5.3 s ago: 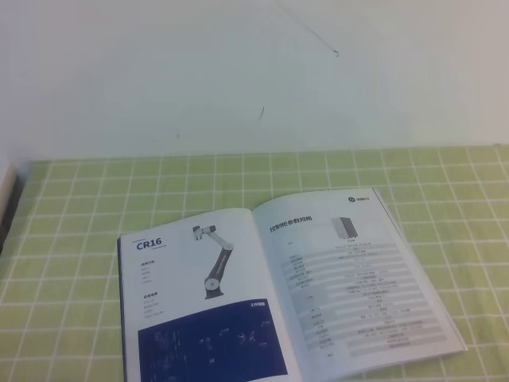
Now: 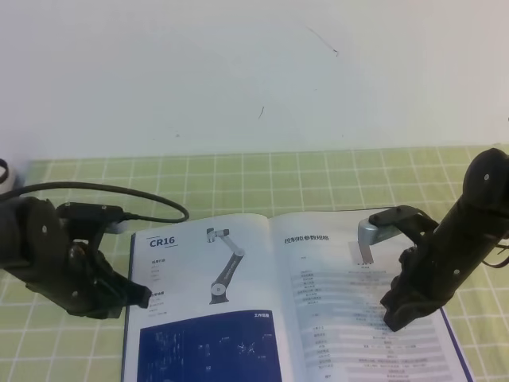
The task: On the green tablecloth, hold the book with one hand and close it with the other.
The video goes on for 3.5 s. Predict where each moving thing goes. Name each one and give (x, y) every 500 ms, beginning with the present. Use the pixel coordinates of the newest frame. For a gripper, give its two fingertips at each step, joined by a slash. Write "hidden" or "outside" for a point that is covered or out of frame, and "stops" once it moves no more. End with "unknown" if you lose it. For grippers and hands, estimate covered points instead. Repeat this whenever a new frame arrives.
blue and white book: (292, 309) (292, 309) (292, 309) (292, 309) (292, 309) (300, 307) (312, 305) (321, 304)
left gripper: (146, 306)/(150, 292) (151, 319)/(154, 305) (160, 323)/(164, 309) (166, 316)/(170, 302) (167, 313)/(172, 299) (181, 306)/(185, 292) (202, 296)/(205, 282) (217, 288)/(220, 274)

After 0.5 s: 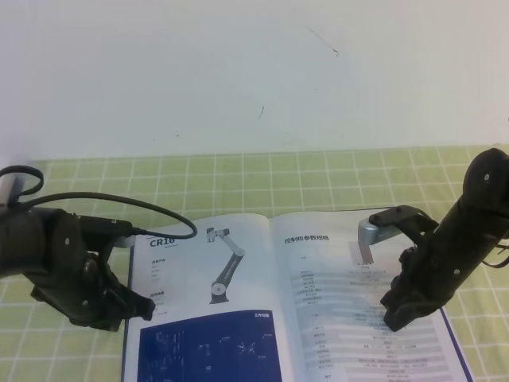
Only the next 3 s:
blue and white book: (292, 309) (292, 309) (292, 309) (292, 309) (299, 308) (311, 306) (321, 304)
left gripper: (150, 319)/(154, 305) (159, 323)/(164, 309) (165, 317)/(170, 303) (167, 313)/(171, 299) (180, 307)/(184, 293) (200, 297)/(204, 282) (217, 288)/(220, 274)

